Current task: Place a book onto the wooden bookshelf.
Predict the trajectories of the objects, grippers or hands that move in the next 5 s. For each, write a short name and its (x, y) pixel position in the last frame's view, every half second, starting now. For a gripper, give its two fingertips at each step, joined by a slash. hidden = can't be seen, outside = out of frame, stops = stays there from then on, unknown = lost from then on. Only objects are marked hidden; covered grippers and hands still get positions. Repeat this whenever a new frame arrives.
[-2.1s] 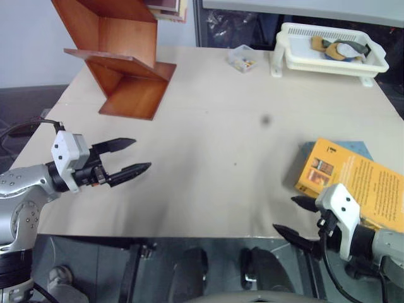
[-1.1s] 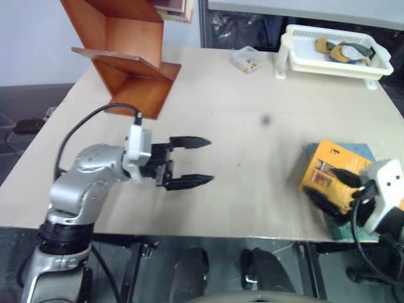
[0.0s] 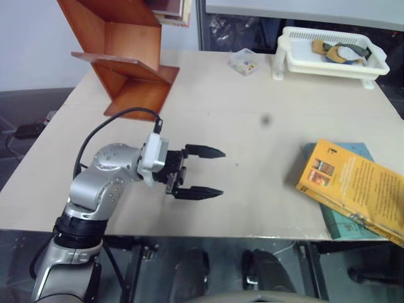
yellow book: (359, 192) (340, 183) (330, 179) (330, 179) (314, 180) (289, 183) (286, 185) (280, 189) (281, 191) (278, 188) (257, 176)
teal book: (351, 189) (351, 189) (351, 189) (350, 189) (338, 189) (322, 188) (316, 189) (301, 191) (302, 191) (298, 189) (278, 176)
left gripper: (226, 155)/(223, 193) (221, 154)/(220, 191) (220, 151)/(220, 188) (221, 151)/(221, 188) (217, 155)/(218, 191) (207, 158)/(209, 192) (203, 161)/(203, 197) (199, 170)/(194, 209) (200, 173)/(193, 213) (201, 170)/(195, 210) (198, 169)/(194, 208)
right gripper: outside (383, 199)/(383, 203) (384, 202)/(384, 205) (384, 204)/(384, 208) (371, 199)/(371, 202) (366, 194)/(366, 197) (381, 209)/(382, 212) (347, 220)/(347, 222) (345, 231)/(345, 233) (324, 234)/(324, 237) (303, 220)/(303, 222)

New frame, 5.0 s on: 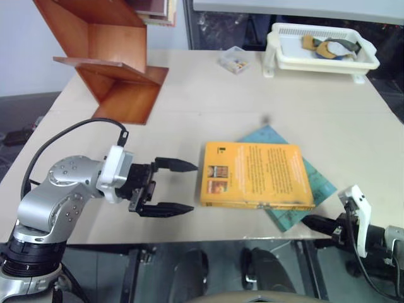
yellow book: (256, 175) (247, 160) (238, 145) (239, 138) (239, 138) (239, 138) (236, 138) (233, 138) (242, 129) (246, 128) (246, 128)
teal book: (276, 175) (268, 162) (259, 148) (261, 142) (261, 142) (261, 142) (258, 141) (256, 141) (263, 140) (268, 140) (269, 140)
left gripper: (198, 169)/(194, 208) (194, 166)/(194, 203) (191, 164)/(195, 196) (192, 163)/(201, 189) (196, 158)/(206, 184) (193, 165)/(206, 189) (183, 171)/(192, 199) (173, 177)/(179, 209) (175, 168)/(186, 194) (197, 145)/(210, 155) (230, 135)/(227, 143)
right gripper: (301, 219)/(301, 221) (285, 204)/(285, 206) (271, 188)/(271, 190) (270, 180)/(270, 182) (253, 143)/(253, 145) (236, 128)/(236, 129) (217, 143)/(217, 145) (199, 158)/(199, 160) (207, 137)/(205, 141) (244, 128)/(232, 146) (295, 145)/(272, 173)

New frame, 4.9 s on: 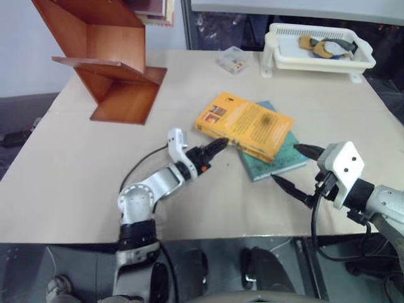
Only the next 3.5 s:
yellow book: (246, 128) (246, 128) (247, 128) (193, 66) (172, 27) (123, 44) (119, 50) (123, 54)
left gripper: (229, 139)/(226, 145) (234, 125)/(230, 139) (232, 127)/(229, 136) (184, 77)/(179, 86) (145, 14)/(146, 33) (114, 30)/(114, 51) (110, 30)/(117, 57) (116, 27)/(136, 61)
right gripper: (293, 146)/(271, 175) (301, 142)/(276, 169) (303, 140)/(277, 167) (291, 130)/(267, 156) (278, 105)/(255, 133) (264, 78)/(240, 110) (265, 74)/(240, 106) (280, 102)/(258, 131)

